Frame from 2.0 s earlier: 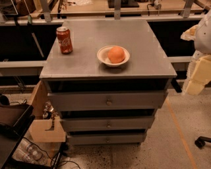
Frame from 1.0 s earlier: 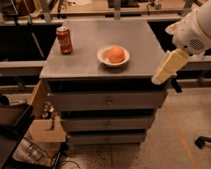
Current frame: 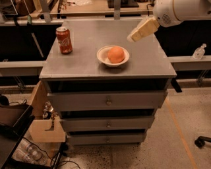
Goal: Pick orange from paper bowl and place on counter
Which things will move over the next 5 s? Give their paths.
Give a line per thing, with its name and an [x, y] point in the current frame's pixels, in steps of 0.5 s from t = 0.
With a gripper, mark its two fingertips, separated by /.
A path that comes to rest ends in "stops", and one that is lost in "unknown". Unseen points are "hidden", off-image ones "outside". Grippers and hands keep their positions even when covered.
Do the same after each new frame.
robot gripper: [130, 40]/[148, 2] [126, 40]/[145, 3] [122, 41]/[137, 11] [117, 42]/[127, 22] [114, 49]/[122, 31] [112, 56]/[121, 37] [110, 60]/[118, 43] [109, 60]/[115, 45] [107, 59]/[111, 47] stops

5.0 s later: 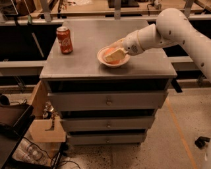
orange: [112, 56] [113, 56] [113, 56] [111, 56] [109, 57] [108, 57] [108, 56] [110, 47] [114, 31] [121, 21] [125, 18]
robot gripper: [105, 59]/[110, 47] [106, 60]/[110, 47] [107, 61]/[110, 48] [105, 63]/[110, 48] [103, 64]/[110, 49] [102, 64]/[110, 49] [103, 64]/[110, 49] [106, 55]/[112, 40] [109, 40]/[116, 23] [115, 29]/[123, 14] [118, 24]/[127, 12]

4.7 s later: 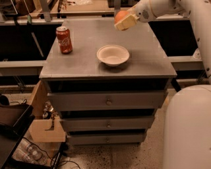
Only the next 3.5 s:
orange: [123, 20] [126, 18] [128, 18] [127, 26] [124, 33] [121, 37] stops
robot gripper: [116, 27]/[125, 13] [118, 22]/[129, 12] [119, 21]/[131, 14] [118, 29]/[131, 22] [116, 35]/[128, 29] [113, 39]/[126, 33] stops

